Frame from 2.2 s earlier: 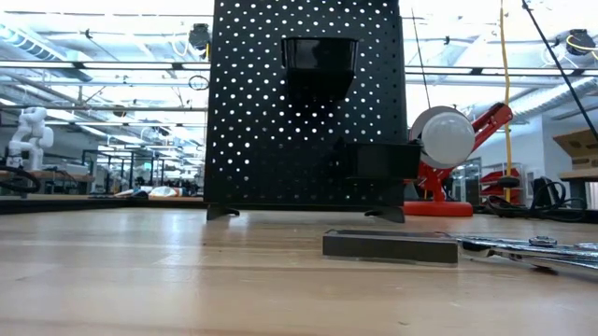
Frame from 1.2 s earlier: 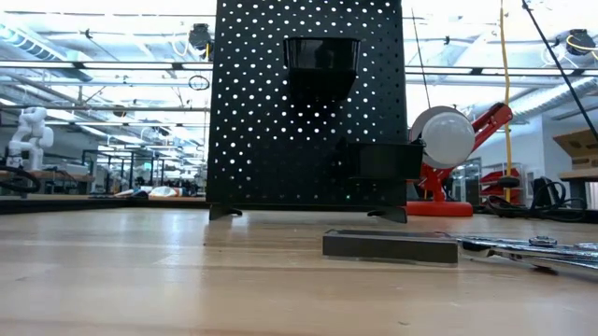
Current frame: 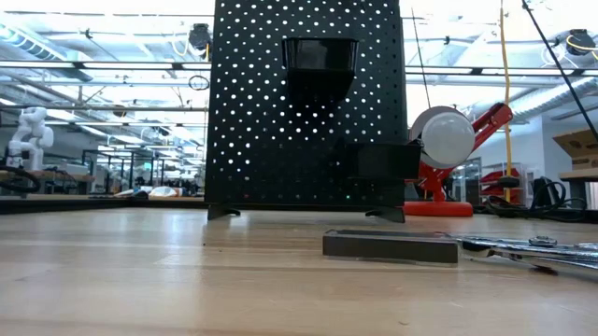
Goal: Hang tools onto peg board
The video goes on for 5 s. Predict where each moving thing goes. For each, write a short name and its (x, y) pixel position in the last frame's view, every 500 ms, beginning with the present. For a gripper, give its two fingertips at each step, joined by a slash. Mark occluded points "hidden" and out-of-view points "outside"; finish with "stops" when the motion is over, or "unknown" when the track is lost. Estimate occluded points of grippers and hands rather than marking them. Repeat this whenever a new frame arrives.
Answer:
pliers with black handles: (542, 254) (542, 254) (542, 254) (542, 254) (542, 254) (539, 254) (534, 253) (527, 251) (516, 226) (502, 201) (456, 146)
black and clear bit case: (391, 247) (391, 247) (391, 247) (391, 247) (391, 247) (388, 247) (385, 247) (381, 248) (381, 249) (379, 252) (376, 255)
robot's right gripper: outside outside outside (534, 58)/(518, 82) (572, 141)/(547, 164) (564, 242)/(546, 244) (533, 281)/(530, 275) (526, 269)/(522, 265) (488, 187)/(485, 188) (497, 176)/(496, 177) (432, 74)/(432, 75)

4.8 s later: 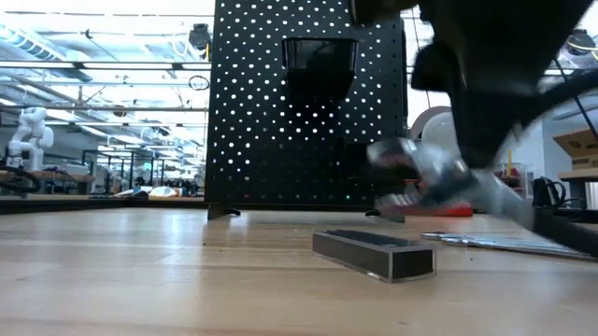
pliers with black handles: (491, 191) (405, 78) (353, 9) hidden hidden hidden hidden hidden hidden hidden hidden
robot's right gripper: (466, 132)/(466, 132) outside outside outside outside outside outside outside outside outside outside

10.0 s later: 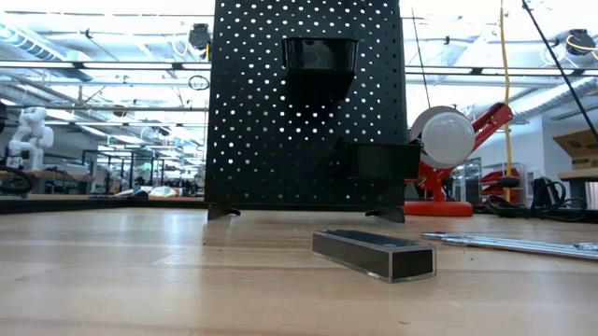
robot's right gripper: outside outside outside outside outside outside (378, 53)/(399, 93) (342, 201)/(378, 224) (343, 272)/(377, 271) (364, 263)/(378, 263) (327, 62)/(337, 75)

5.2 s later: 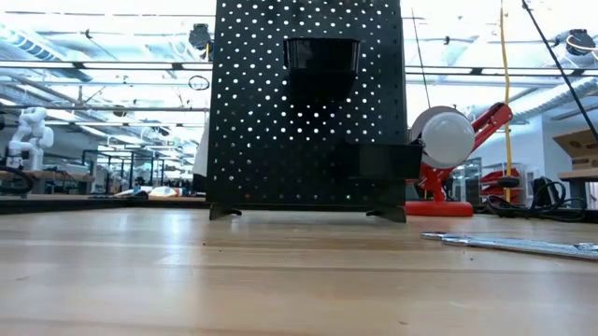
robot's right gripper: outside outside (304, 7)/(318, 12) outside outside outside (389, 24)/(403, 66) outside/(188, 18) outside outside outside

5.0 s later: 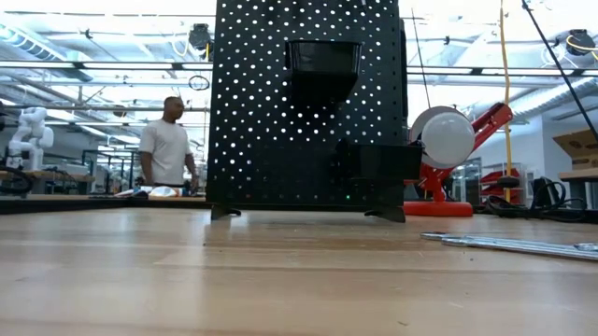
silver wrench: (523, 247) (523, 247) (523, 247) (523, 247) (520, 248) (516, 248) (512, 249) (507, 249) stops
robot's right gripper: outside outside (466, 57)/(454, 89) (514, 176)/(496, 193) (525, 268)/(514, 252) (537, 271)/(533, 266) (517, 238)/(516, 237) (482, 184)/(482, 184) (494, 189)/(484, 190) (532, 249)/(511, 242) (530, 261)/(529, 260)

